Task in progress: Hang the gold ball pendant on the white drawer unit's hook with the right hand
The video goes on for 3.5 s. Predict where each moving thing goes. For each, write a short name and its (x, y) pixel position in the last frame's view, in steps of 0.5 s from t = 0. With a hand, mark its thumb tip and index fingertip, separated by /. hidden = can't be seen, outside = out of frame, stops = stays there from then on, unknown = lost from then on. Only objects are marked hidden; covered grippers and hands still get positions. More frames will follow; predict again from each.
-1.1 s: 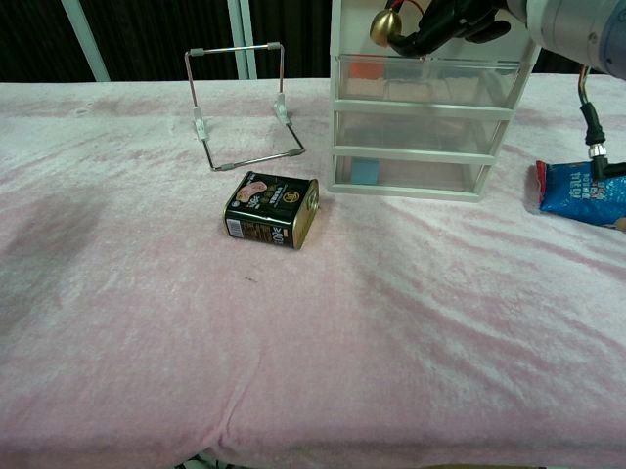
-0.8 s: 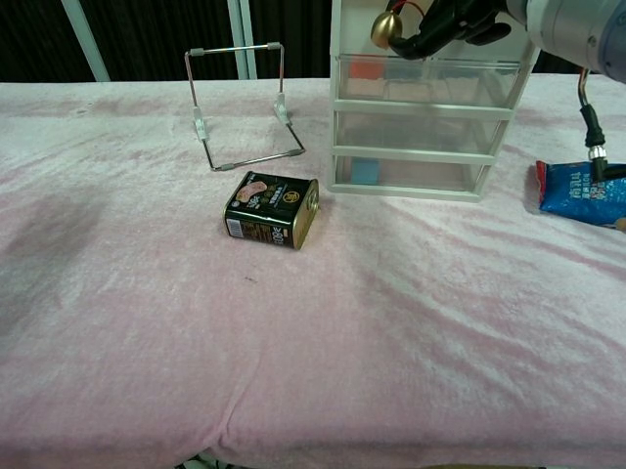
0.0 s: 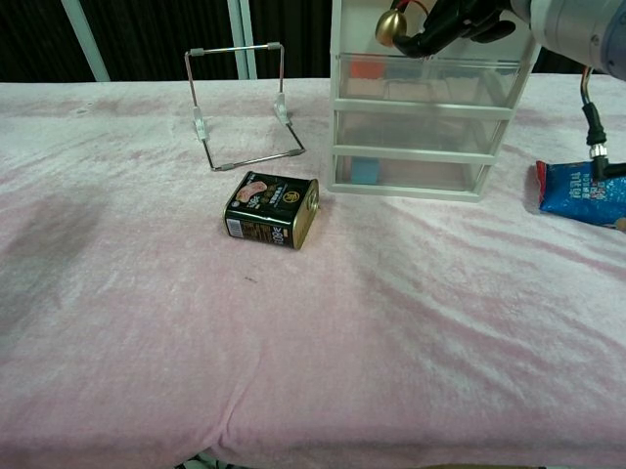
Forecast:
gold ball pendant with red cord: (393, 26) (394, 29) (389, 32) (376, 61) (399, 111) (434, 145) (420, 142) (393, 140)
right robot hand: (397, 40)/(394, 16) (398, 43)/(395, 19) (393, 47)/(389, 21) (381, 76)/(375, 50) (374, 118)/(365, 63) (403, 153)/(385, 47) (487, 181)/(456, 54) outside

